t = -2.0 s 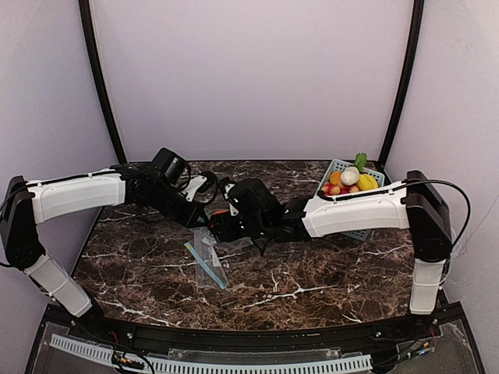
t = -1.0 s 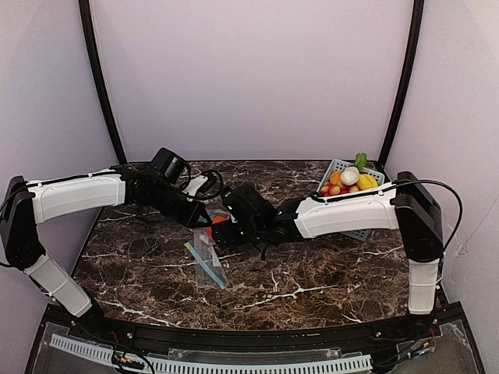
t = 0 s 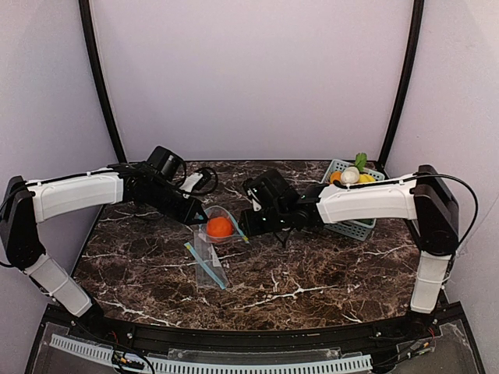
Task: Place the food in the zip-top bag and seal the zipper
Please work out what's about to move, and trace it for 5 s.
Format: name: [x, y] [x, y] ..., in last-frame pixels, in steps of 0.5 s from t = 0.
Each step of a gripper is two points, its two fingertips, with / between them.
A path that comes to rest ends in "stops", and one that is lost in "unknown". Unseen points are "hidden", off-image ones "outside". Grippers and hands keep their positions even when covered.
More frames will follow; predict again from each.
orange round fruit: [219, 227] [219, 227] [221, 226] [225, 224] [229, 226] [230, 231] stops
right gripper: [239, 219]/[244, 233] [235, 222]/[240, 234] [231, 222]/[236, 233] [228, 217]/[232, 230] [231, 217]/[235, 231] [241, 214]/[246, 229] [272, 203]/[278, 216] [335, 182]/[340, 193] [363, 175]/[369, 184] [363, 179]/[370, 187] [362, 180]/[370, 188]

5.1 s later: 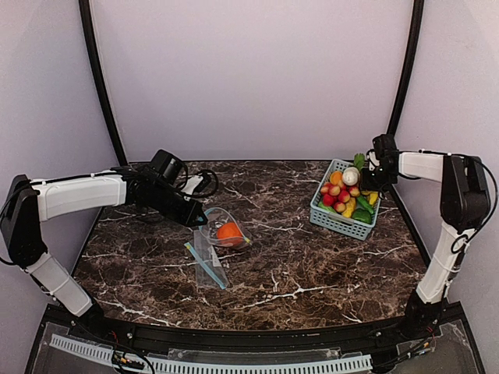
yellow oblong vegetable: [366, 184] [367, 182] [354, 172] [306, 192] [255, 220] [231, 227] [226, 228] [223, 227] [221, 225] [220, 225] [217, 224]
right gripper: [362, 180]/[370, 188] [368, 180]/[372, 187] [358, 175]/[365, 183] [313, 196]/[325, 203] [263, 223]/[276, 227] [234, 228]/[247, 231] [227, 227]/[238, 230] [221, 226]/[231, 230] [224, 225]/[234, 232] [226, 226]/[236, 234] [221, 229]/[230, 237]

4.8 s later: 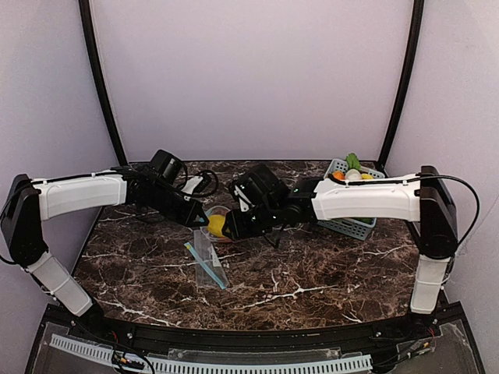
clear zip-top bag with blue zipper: [222, 224] [221, 223] [220, 221] [220, 220] [220, 219] [220, 219] [228, 220] [233, 234] [233, 246] [233, 255] [232, 258]
orange round fruit: [228, 229] [227, 224] [226, 219] [225, 218] [225, 218] [225, 218] [242, 222] [248, 238] [249, 249] [249, 258] [248, 260]
yellow oblong vegetable: [219, 225] [215, 223] [211, 222] [212, 223] [213, 223] [213, 223] [221, 222] [224, 236] [224, 249] [223, 259] [221, 262]
left gripper: [206, 224]/[208, 222] [207, 226]/[209, 223] [207, 227]/[210, 224] [206, 226]/[209, 224] [204, 225]/[207, 222] [204, 225]/[206, 222] [205, 223]/[207, 220] [209, 219]/[214, 216] [215, 230]/[221, 226] [222, 245]/[228, 241] [223, 249]/[228, 246]
right gripper: [223, 229]/[232, 237] [218, 230]/[227, 238] [215, 230]/[223, 238] [223, 225]/[232, 234] [237, 216]/[244, 225] [236, 219]/[241, 226] [243, 214]/[246, 220] [248, 227]/[251, 231] [248, 236]/[252, 240] [247, 243]/[251, 246] [255, 244]/[259, 248]

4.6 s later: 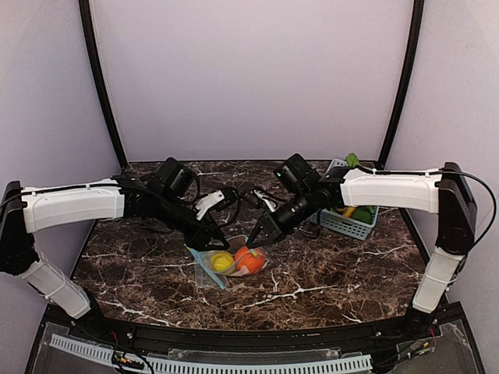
clear zip-top bag with blue zipper: [233, 257] [232, 258] [231, 258] [230, 256] [229, 255] [229, 254] [228, 253] [225, 265] [225, 276] [224, 285] [224, 282]
orange round fruit: [249, 260] [247, 260] [246, 259] [245, 256] [245, 256] [245, 254] [246, 258] [243, 269] [243, 279] [243, 287] [242, 285]
yellow oblong vegetable: [222, 262] [221, 263] [220, 263] [220, 260] [220, 260] [221, 259] [219, 257] [214, 269] [213, 280] [213, 290] [212, 285]
left gripper: [224, 249]/[229, 245] [223, 249]/[228, 246] [223, 249]/[226, 246] [223, 247]/[226, 244] [224, 246]/[227, 243] [224, 246]/[227, 243] [226, 240]/[231, 236] [229, 256]/[233, 250] [236, 262]/[239, 257] [242, 266]/[246, 263] [245, 266]/[248, 263]
right gripper: [247, 245]/[250, 248] [258, 244]/[263, 248] [267, 244]/[274, 249] [259, 255]/[264, 259] [258, 255]/[262, 258] [258, 252]/[261, 255] [255, 252]/[258, 255] [247, 257]/[250, 260] [248, 262]/[250, 265] [249, 267]/[251, 270] [250, 267]/[252, 270]

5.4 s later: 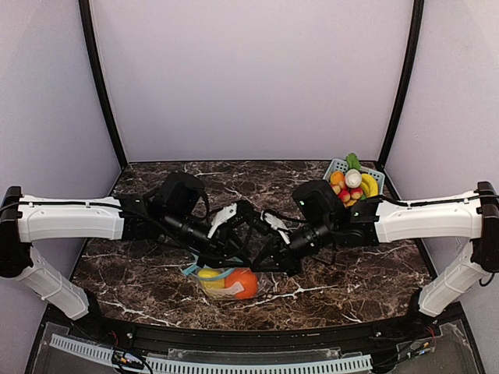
clear zip-top bag with blue zipper: [224, 280] [224, 284] [229, 281] [224, 283] [223, 278] [221, 275] [222, 272] [228, 269] [233, 267] [237, 273] [237, 287]
orange round fruit: [241, 284] [243, 285] [249, 280] [243, 284] [241, 279] [239, 277] [237, 274] [244, 271] [250, 268] [252, 275] [249, 291]
yellow oblong vegetable: [211, 281] [213, 289] [221, 289] [213, 289] [212, 283] [209, 279] [208, 276] [214, 275] [222, 275] [224, 280] [219, 290]
left gripper: [246, 266]/[250, 263] [249, 267]/[253, 264] [249, 267]/[253, 264] [249, 266]/[252, 263] [249, 263]/[252, 260] [248, 261]/[252, 258] [243, 259]/[246, 256] [242, 258]/[245, 255] [241, 259]/[244, 256] [240, 266]/[243, 263] [240, 277]/[243, 273]
right gripper: [251, 267]/[253, 270] [254, 266]/[257, 269] [253, 262]/[256, 265] [253, 262]/[256, 265] [254, 259]/[256, 262] [255, 257]/[258, 260] [258, 253]/[261, 256] [264, 245]/[267, 248] [268, 241]/[271, 245] [267, 244]/[272, 249] [256, 260]/[264, 266]

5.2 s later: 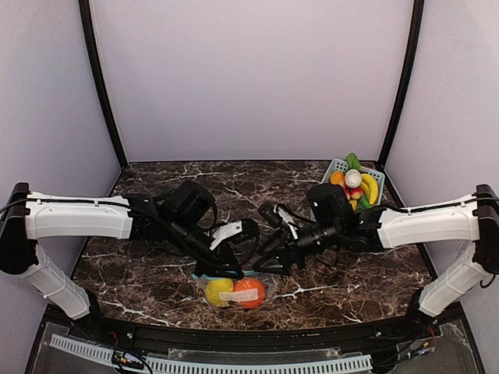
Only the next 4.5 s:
clear zip-top bag with blue zipper: [236, 288] [236, 290] [239, 285] [245, 276] [246, 277] [248, 275] [245, 279] [241, 281] [236, 284] [232, 286]
orange round fruit: [249, 292] [249, 294] [251, 290] [255, 285] [255, 287] [257, 284] [256, 288] [253, 289] [249, 289] [245, 290]
yellow oblong vegetable: [219, 291] [219, 292] [226, 285] [231, 269] [229, 270] [228, 270] [226, 281] [223, 282] [220, 283] [217, 284]
left gripper: [240, 278]/[243, 275] [240, 279]/[243, 276] [237, 279]/[244, 275] [210, 264]/[213, 258] [208, 265]/[212, 258] [213, 258]/[217, 253] [218, 263]/[221, 259] [219, 265]/[223, 261] [220, 267]/[224, 263] [221, 268]/[225, 265]
right gripper: [254, 266]/[261, 271] [251, 273]/[254, 277] [253, 269]/[256, 273] [255, 263]/[257, 267] [257, 264]/[259, 268] [257, 260]/[260, 264] [257, 260]/[259, 264] [247, 264]/[250, 269] [237, 269]/[241, 273] [228, 273]/[232, 277]

